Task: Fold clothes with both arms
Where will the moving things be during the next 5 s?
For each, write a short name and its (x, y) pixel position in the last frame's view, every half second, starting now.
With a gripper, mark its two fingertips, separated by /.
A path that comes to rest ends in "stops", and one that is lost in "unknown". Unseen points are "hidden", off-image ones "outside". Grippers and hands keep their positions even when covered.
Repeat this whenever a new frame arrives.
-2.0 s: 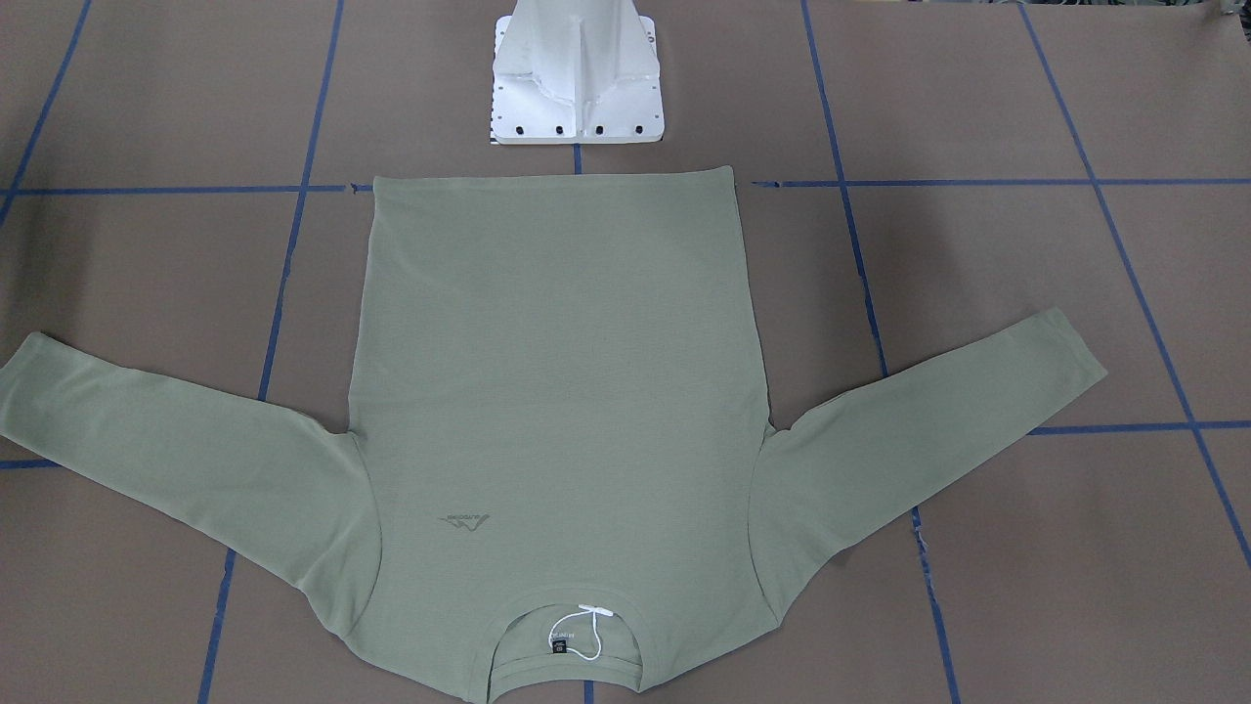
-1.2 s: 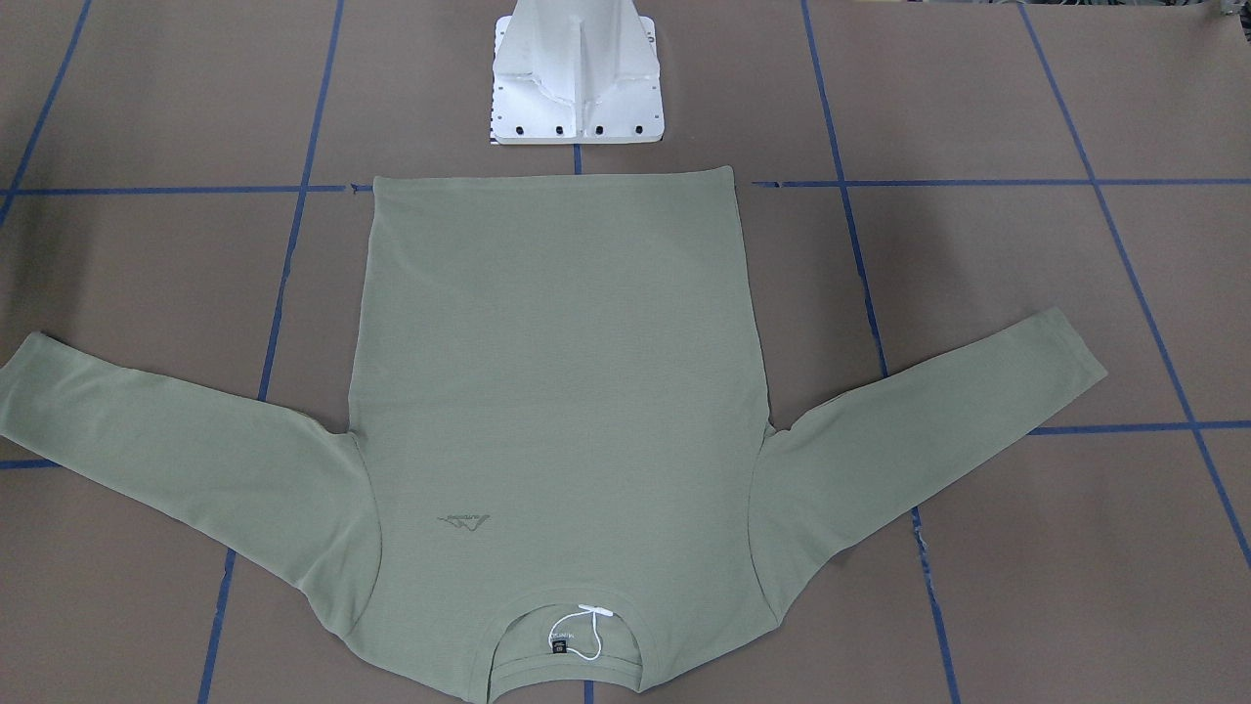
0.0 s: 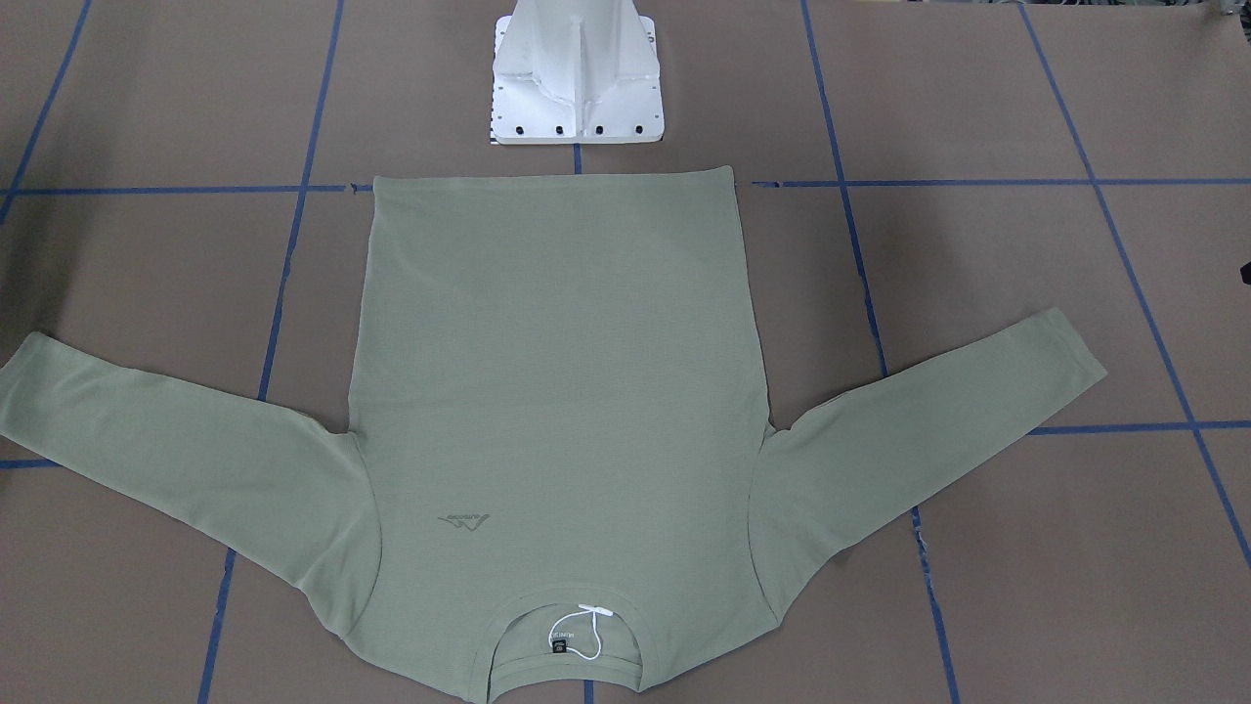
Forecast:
green long-sleeve shirt: (555, 430) (555, 430) (555, 430) (555, 430) (555, 430) (555, 430) (555, 430) (559, 430) (573, 430) (588, 429) (603, 427)
robot's right gripper: outside outside (3, 387)/outside (23, 388)/outside outside (6, 395)/outside outside (22, 405)/(20, 405) (186, 395)/(184, 395) (467, 409)/(465, 408) (690, 400)/(687, 400)

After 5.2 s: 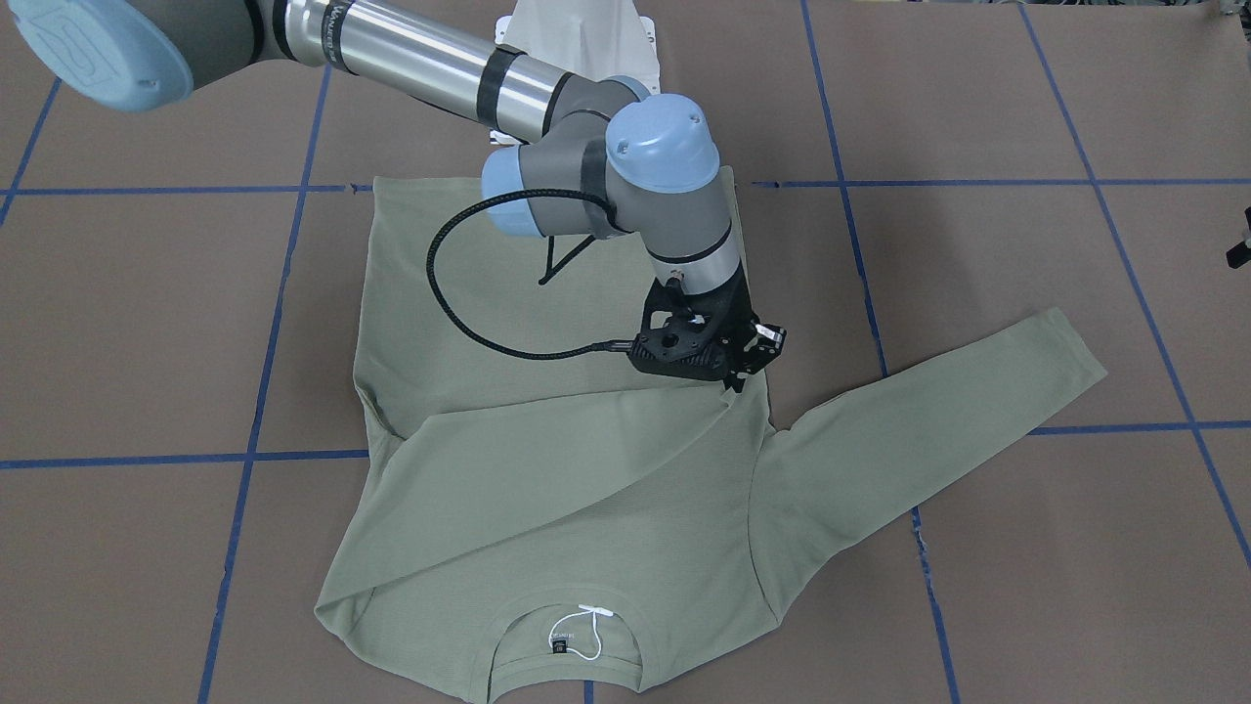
robot's left gripper: outside/(1232, 262) outside/(1232, 262) outside/(1231, 262) outside/(1201, 263) (1185, 322)/(1123, 299) (1180, 352)/(1119, 338) (1140, 376)/(1081, 364) (1117, 369)/(1061, 360) (1107, 367)/(1054, 358) (1094, 369)/(1055, 362) (1062, 364)/(1059, 364)
robot's right gripper: (738, 388)/(735, 388) (774, 383)/(771, 383) (785, 408)/(778, 407) (827, 405)/(763, 399) (762, 401)/(683, 394) (656, 417)/(584, 407) (606, 414)/(537, 405) stops

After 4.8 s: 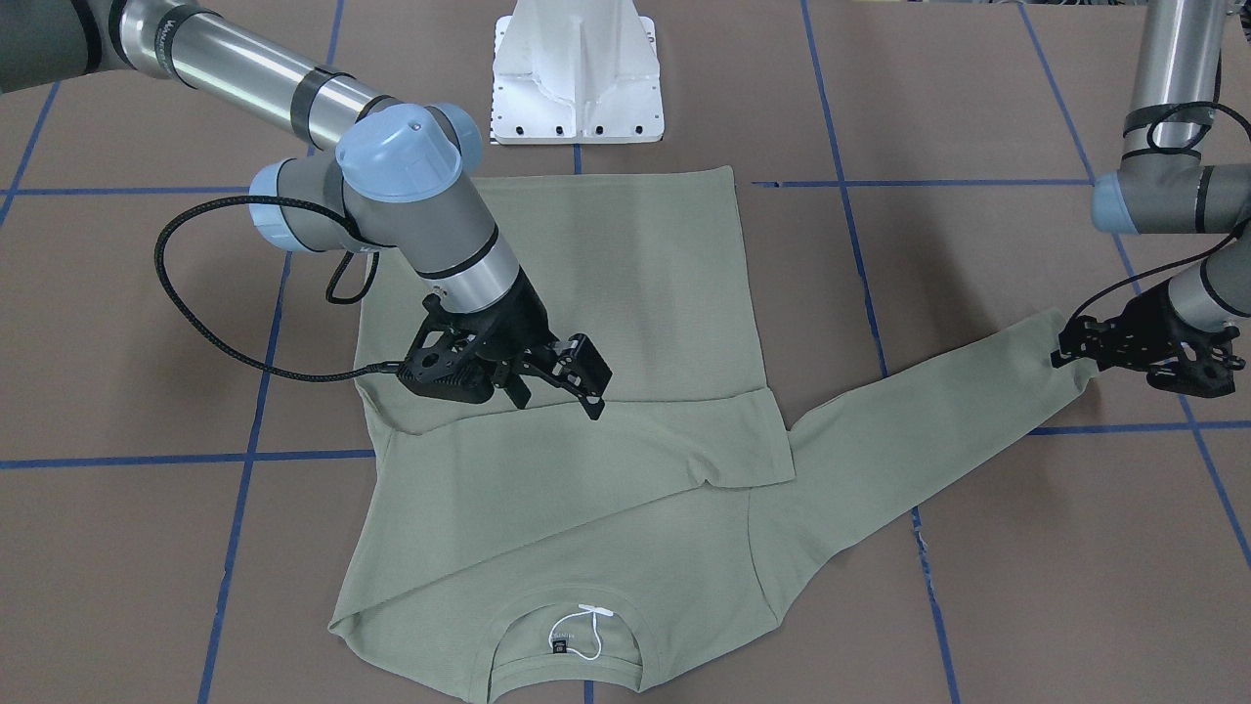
green long-sleeve shirt: (610, 426) (608, 426) (597, 427) (585, 428) (573, 428) (566, 427) stops
robot's left gripper: (1075, 369)/(1055, 364) (1059, 360)/(1058, 360) (1003, 356)/(1001, 356) (791, 358)/(789, 358) (579, 360)/(577, 360) (426, 391)/(424, 391) (402, 424)/(399, 425) (380, 420)/(354, 423) (386, 391)/(333, 394) (485, 335)/(439, 332) (604, 301)/(563, 291)
robot's right gripper: (598, 413)/(531, 403) (603, 408)/(537, 399) (554, 396)/(489, 389) (376, 393)/(311, 389) (215, 404)/(147, 400) (123, 393)/(50, 390) (108, 392)/(35, 388) (109, 390)/(36, 387) (129, 366)/(59, 363) (287, 296)/(230, 289) (398, 237)/(349, 229)

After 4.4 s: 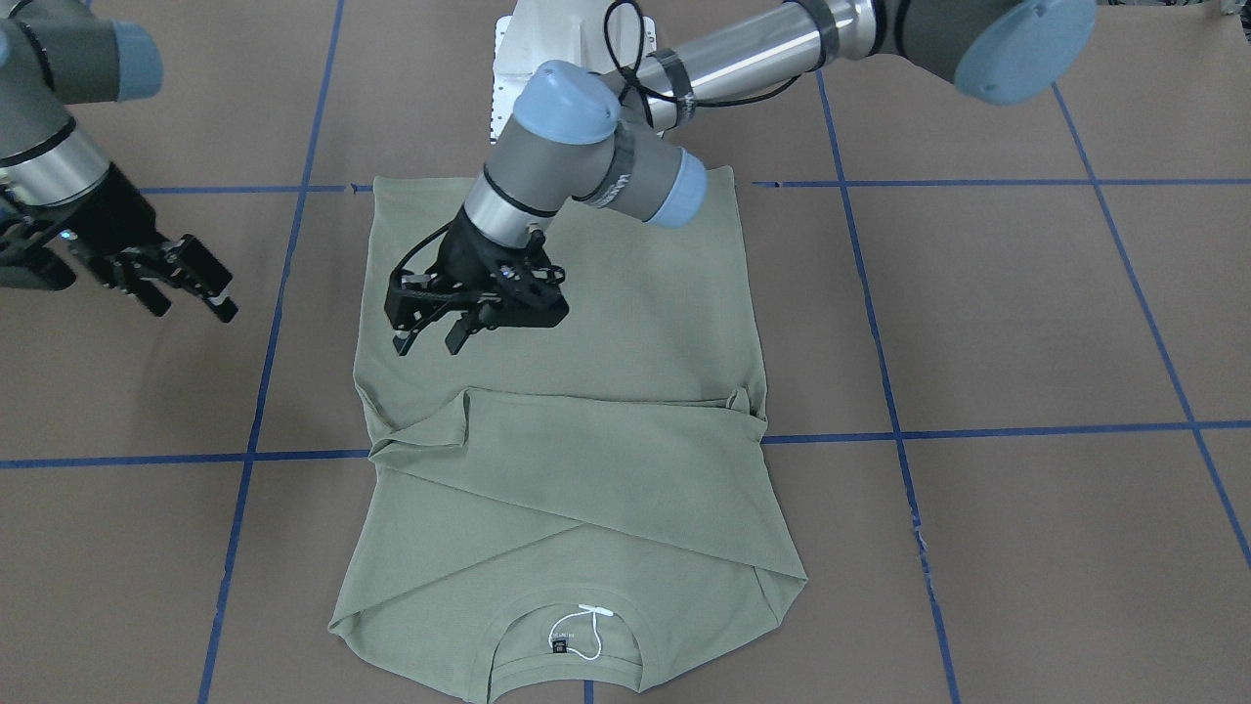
robot's left gripper: (446, 353)/(398, 353) (579, 306)/(537, 297) (625, 298)/(585, 288) (626, 298)/(586, 288) (627, 299)/(587, 289) (630, 300)/(589, 291) (632, 300)/(591, 291) (633, 300)/(591, 290) (634, 302)/(592, 292) (650, 283)/(612, 279) (691, 231)/(654, 234)
robot's right gripper: (234, 317)/(172, 311) (382, 248)/(331, 240) (410, 222)/(363, 214) (410, 219)/(365, 209) (416, 208)/(374, 199) (410, 203)/(370, 193) (406, 198)/(368, 187) (405, 193)/(376, 185) (388, 190)/(386, 189) stops

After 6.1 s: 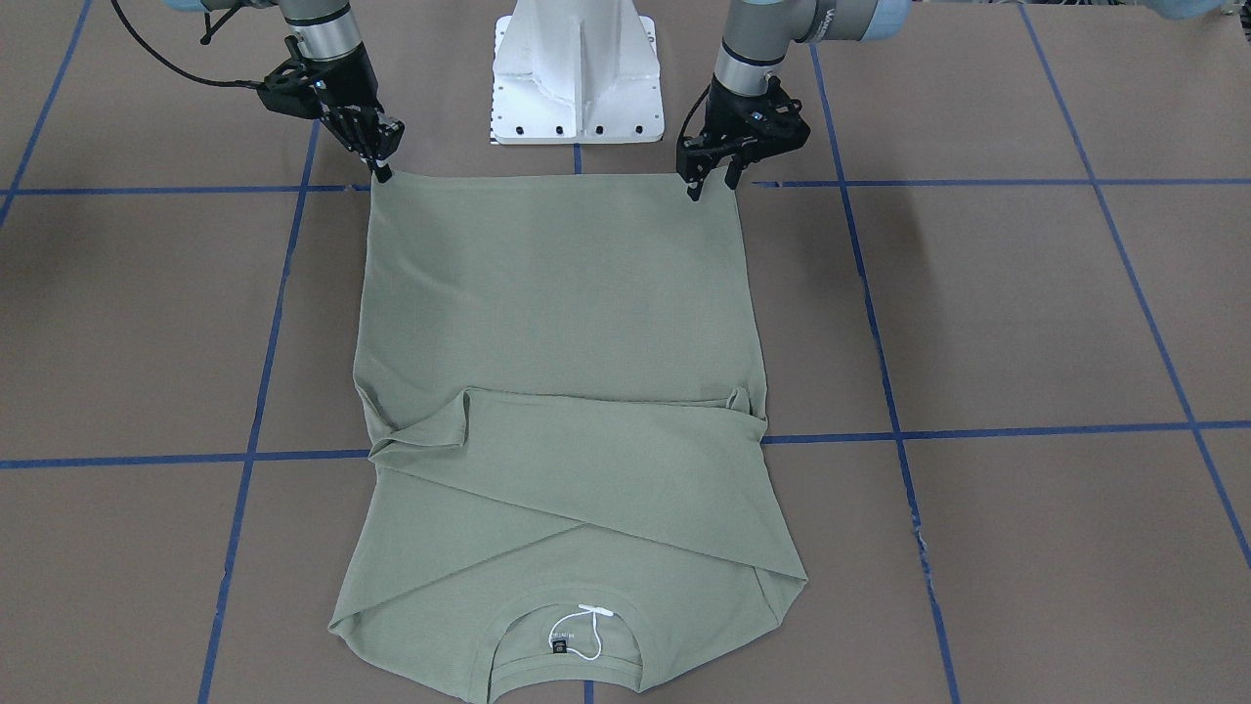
green long-sleeve shirt: (563, 426) (563, 426) (563, 426) (563, 426) (565, 420) (567, 413) (572, 391) (573, 409) (573, 432) (573, 452) (576, 469)
robot's left gripper: (734, 186)/(700, 197) (743, 183)/(709, 194) (740, 181)/(709, 191) (735, 178)/(710, 186) (720, 178)/(718, 179) (727, 146)/(726, 147) (732, 118)/(731, 118) (724, 100)/(722, 100) (721, 170)/(720, 170) (770, 308)/(768, 308) (804, 421)/(802, 421)
robot's right gripper: (387, 180)/(385, 180) (387, 180)/(385, 180) (387, 180)/(386, 180) (388, 180)/(386, 179) (389, 179)/(388, 178) (402, 156)/(400, 156) (412, 128)/(410, 127) (404, 137)/(402, 137) (382, 203)/(380, 202) (372, 332)/(370, 331) (350, 444)/(347, 443)

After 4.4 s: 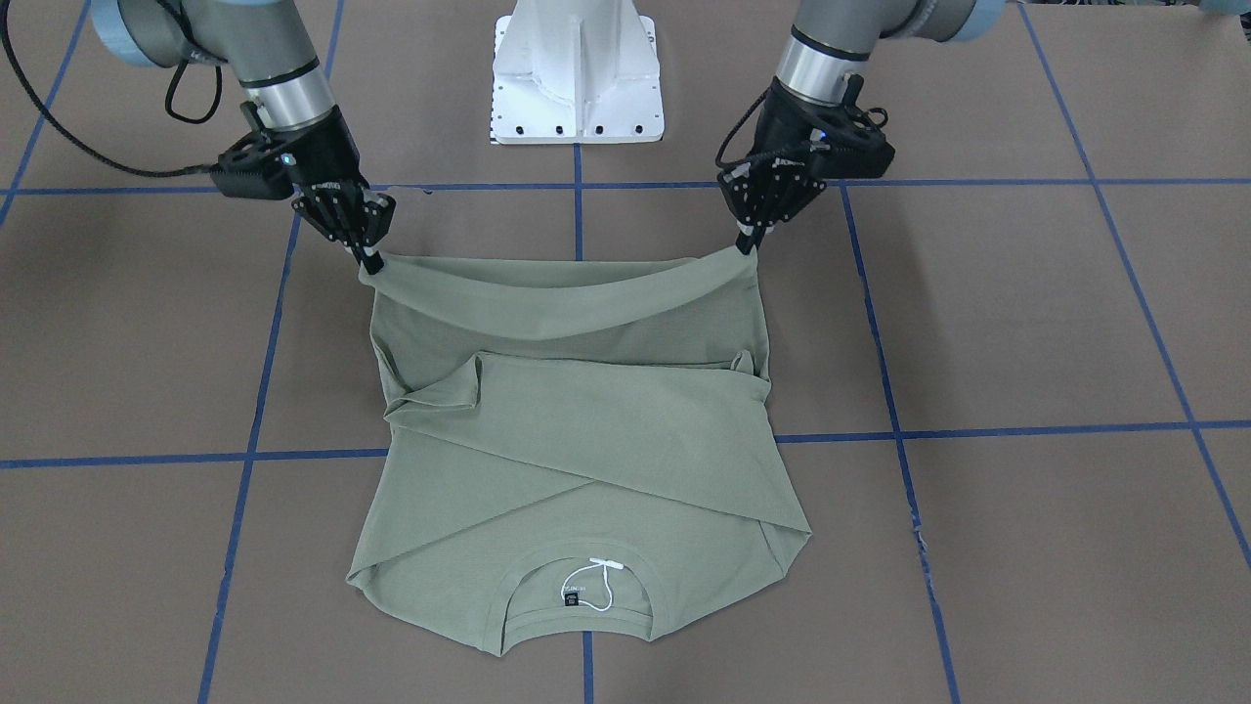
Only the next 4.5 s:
green long-sleeve shirt: (573, 448) (575, 465) (576, 478) stops
robot's left gripper: (755, 274)/(753, 274) (796, 395)/(795, 395) (807, 470)/(805, 470) (806, 508)/(804, 509) (813, 520)/(811, 521) (816, 524)/(814, 525) (819, 524)/(817, 524) (827, 524)/(815, 526) (831, 524)/(805, 527) (831, 523)/(804, 526)
robot's right gripper: (376, 297)/(373, 297) (353, 415)/(351, 414) (343, 505)/(341, 504) (343, 551)/(340, 549) (337, 570)/(334, 569) (341, 576)/(338, 575) (343, 579)/(341, 578) (358, 585)/(344, 578) (388, 518)/(352, 501) (393, 403)/(361, 381)

